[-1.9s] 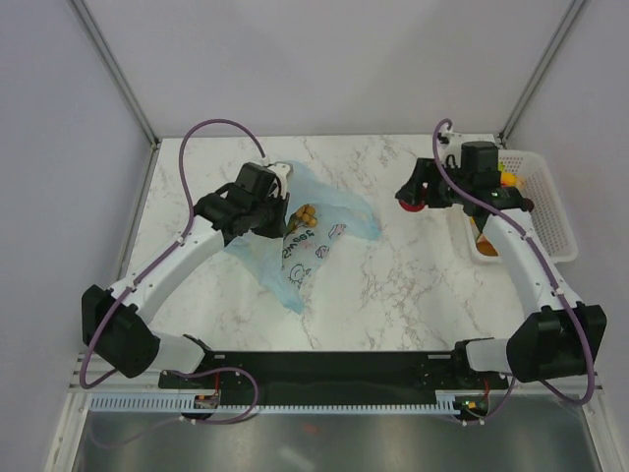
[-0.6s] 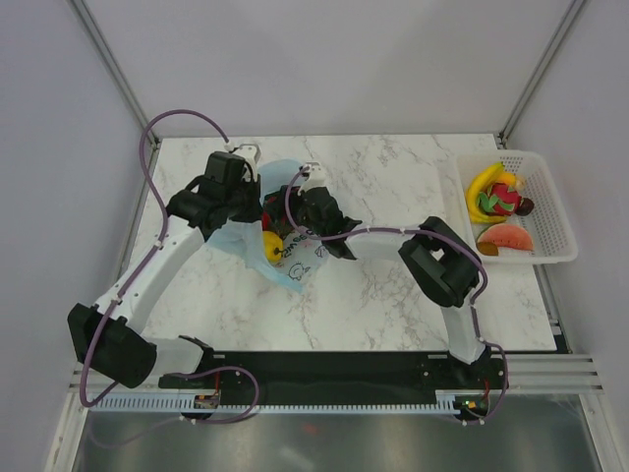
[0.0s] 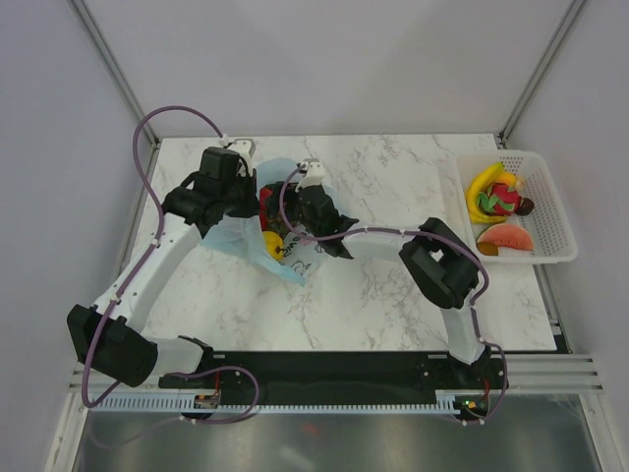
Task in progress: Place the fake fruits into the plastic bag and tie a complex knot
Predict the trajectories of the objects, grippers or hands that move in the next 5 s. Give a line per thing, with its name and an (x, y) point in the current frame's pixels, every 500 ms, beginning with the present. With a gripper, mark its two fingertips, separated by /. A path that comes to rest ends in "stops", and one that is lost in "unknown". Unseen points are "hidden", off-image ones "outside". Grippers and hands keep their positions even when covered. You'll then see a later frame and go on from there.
light blue plastic bag: (272, 224) (277, 225) (281, 225) (286, 226) stops
left gripper: (255, 214)/(255, 214) (258, 217)/(258, 217) (261, 220)/(261, 220) (265, 222)/(265, 222) stops
right gripper: (265, 192)/(270, 216) (326, 196)/(333, 217) (387, 201)/(395, 218) (448, 206)/(458, 219) (494, 210)/(505, 221) (493, 215)/(505, 225) (493, 219)/(504, 230) (492, 223)/(504, 234) (491, 227)/(504, 238) (490, 231)/(504, 242) (489, 236)/(503, 247)

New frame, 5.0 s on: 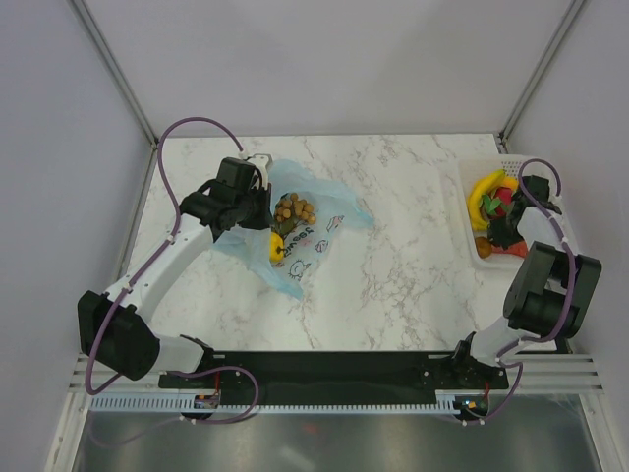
light blue plastic bag: (290, 226) (290, 226) (290, 226) (290, 226) (290, 226) (289, 226) (289, 226) (273, 224) (267, 220) stops
brown kiwi: (483, 247) (486, 252) (485, 250) (485, 243) (486, 236) (428, 224) (363, 211) (301, 222) (267, 215) stops
pink dragon fruit: (502, 202) (502, 202) (503, 203) hidden hidden hidden (514, 214) stops
left gripper: (267, 226)/(267, 226) (267, 226)/(267, 226) (267, 226)/(267, 226) (267, 226)/(267, 226) (267, 226)/(267, 226) (266, 226)/(266, 226) (265, 225)/(265, 225) (255, 218)/(255, 218) (247, 209)/(247, 209) stops
right gripper: (489, 236)/(503, 247) (492, 213)/(510, 251) (478, 225)/(498, 261) (479, 222)/(497, 256) (482, 218)/(496, 249) (422, 216)/(436, 237) (354, 214)/(369, 225) (290, 225)/(303, 236) (256, 199)/(267, 225) (287, 196)/(295, 230) (316, 206)/(324, 236)

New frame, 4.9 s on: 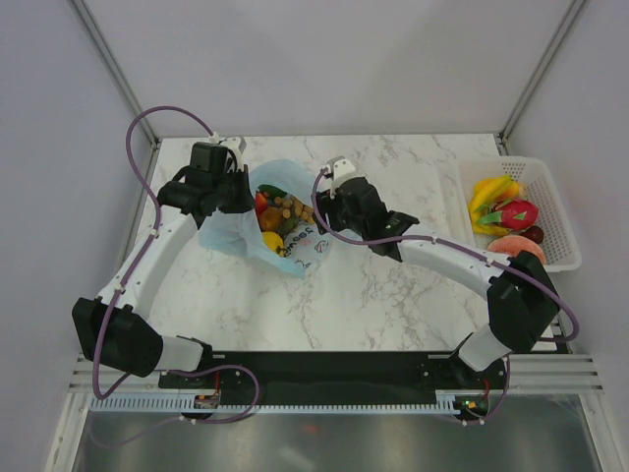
light blue plastic bag: (267, 220) (267, 220) (269, 221) (283, 224) (296, 226) (297, 228) (297, 228) (297, 226) (308, 218) (348, 208) (279, 200)
red apple: (258, 203) (258, 203) (259, 203) hidden hidden hidden hidden hidden (280, 208) hidden hidden
brown kiwi: (270, 219) (270, 219) (270, 219) (278, 223) (286, 227) (286, 227) (286, 227) (286, 227) (285, 227) hidden hidden
yellow bell pepper: (271, 244) (271, 245) (271, 245) (276, 249) (280, 254) (280, 254) (280, 254) (280, 252) (280, 249) hidden hidden
tan longan bunch: (291, 209) (291, 209) (293, 209) (301, 215) (308, 220) (310, 220) (310, 220) (310, 220) (311, 218) hidden hidden
left gripper: (251, 209)/(251, 209) (251, 211)/(251, 211) (253, 211)/(253, 211) (272, 220)/(266, 217) (291, 228)/(279, 222) (283, 278)/(270, 272) (287, 304)/(277, 300) (293, 288)/(289, 286) (293, 253)/(293, 253) (278, 164)/(278, 164) (240, 129)/(240, 129)
right gripper: (316, 203)/(322, 233) (316, 216)/(327, 245) (330, 218)/(332, 223) (355, 217)/(357, 221) (380, 216)/(382, 220) (378, 216)/(380, 220) (377, 216)/(379, 220) (379, 213)/(381, 217) (386, 193)/(388, 196) (408, 125)/(409, 128) (403, 165)/(404, 168)

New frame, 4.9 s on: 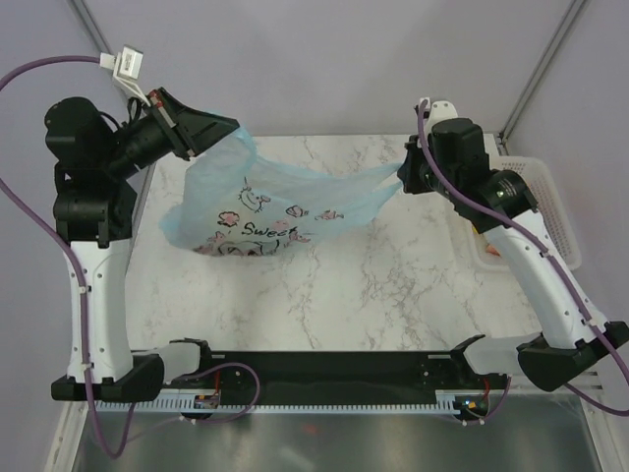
light blue plastic bag: (261, 204) (392, 177) (351, 188) (308, 198) (320, 199) (324, 212) (322, 215) (322, 217) (322, 219) (322, 214) (327, 206)
yellow bell pepper: hidden hidden hidden (267, 232) (285, 236) (290, 253) (289, 256) (289, 256) (289, 256) (289, 256) hidden
left gripper: (239, 124)/(239, 124) (250, 162)/(250, 162) (241, 155)/(241, 155) (232, 148)/(232, 148) (240, 141)/(240, 141) (244, 150)/(244, 150) (249, 154)/(247, 151) (253, 159)/(250, 156) (257, 176)/(254, 172) (250, 175)/(250, 175) (251, 159)/(251, 158)
right gripper: (399, 172)/(400, 175) (426, 118)/(427, 121) (409, 132)/(410, 135) (392, 146)/(393, 149) (396, 131)/(397, 134) (400, 140)/(401, 143) (396, 144)/(397, 147) (396, 144)/(397, 147) (395, 144)/(396, 147) (402, 137)/(403, 140) (417, 128)/(418, 131)

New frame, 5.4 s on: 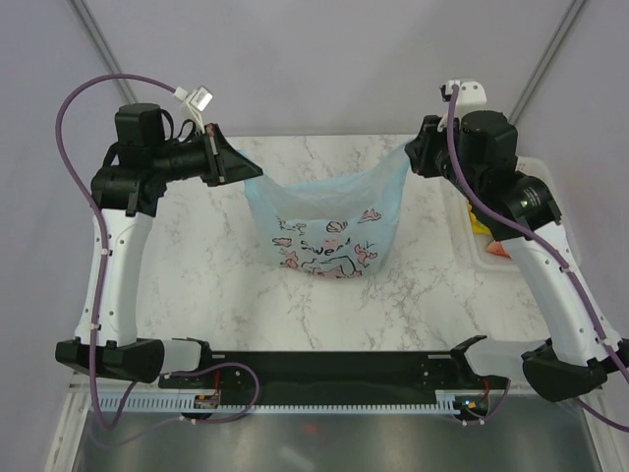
light blue plastic bag: (328, 222) (325, 228) (322, 230) (319, 229) (320, 228) (320, 227) (320, 228) (322, 234) (322, 231) (325, 230) (332, 233)
left gripper: (262, 173)/(261, 171) (262, 177)/(258, 173) (251, 159)/(241, 153) (280, 151)/(263, 138) (357, 170)/(340, 146) (387, 186)/(374, 158) (391, 197)/(380, 168) (396, 207)/(386, 180) (391, 218)/(378, 193) (387, 230)/(374, 209) (382, 225)/(380, 223)
right gripper: (405, 147)/(409, 150) (394, 165)/(400, 169) (393, 165)/(397, 169) (395, 160)/(396, 163) (395, 156)/(396, 159) (394, 154)/(395, 157) (393, 153)/(394, 156) (392, 153)/(393, 156) (394, 154)/(395, 157) (395, 154)/(398, 157) (386, 163)/(407, 168)

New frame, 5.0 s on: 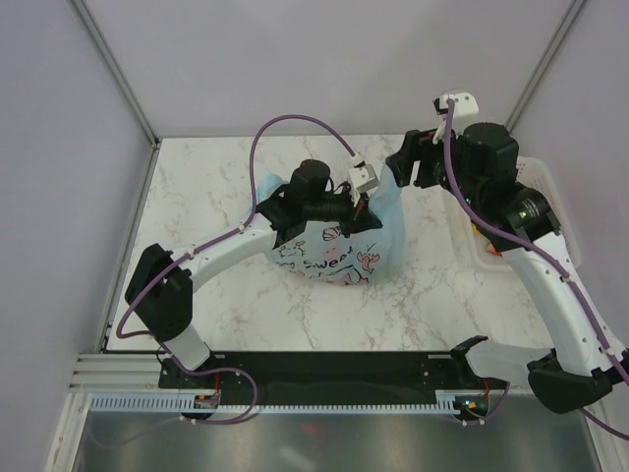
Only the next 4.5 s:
left gripper: (382, 225)/(380, 223) (382, 227)/(380, 226) (381, 229)/(379, 227) (381, 231)/(379, 228) (383, 218)/(374, 204) (384, 205)/(370, 180) (394, 197)/(380, 173) (405, 190)/(390, 166) (409, 185)/(401, 172) (408, 183)/(406, 180)
right gripper: (386, 160)/(407, 165) (381, 200)/(412, 206) (370, 217)/(397, 217) (374, 205)/(384, 208) (378, 205)/(384, 208) (382, 205)/(384, 208) (381, 206)/(383, 208) (380, 207)/(382, 209) (379, 207)/(381, 209) (373, 211)/(392, 213)

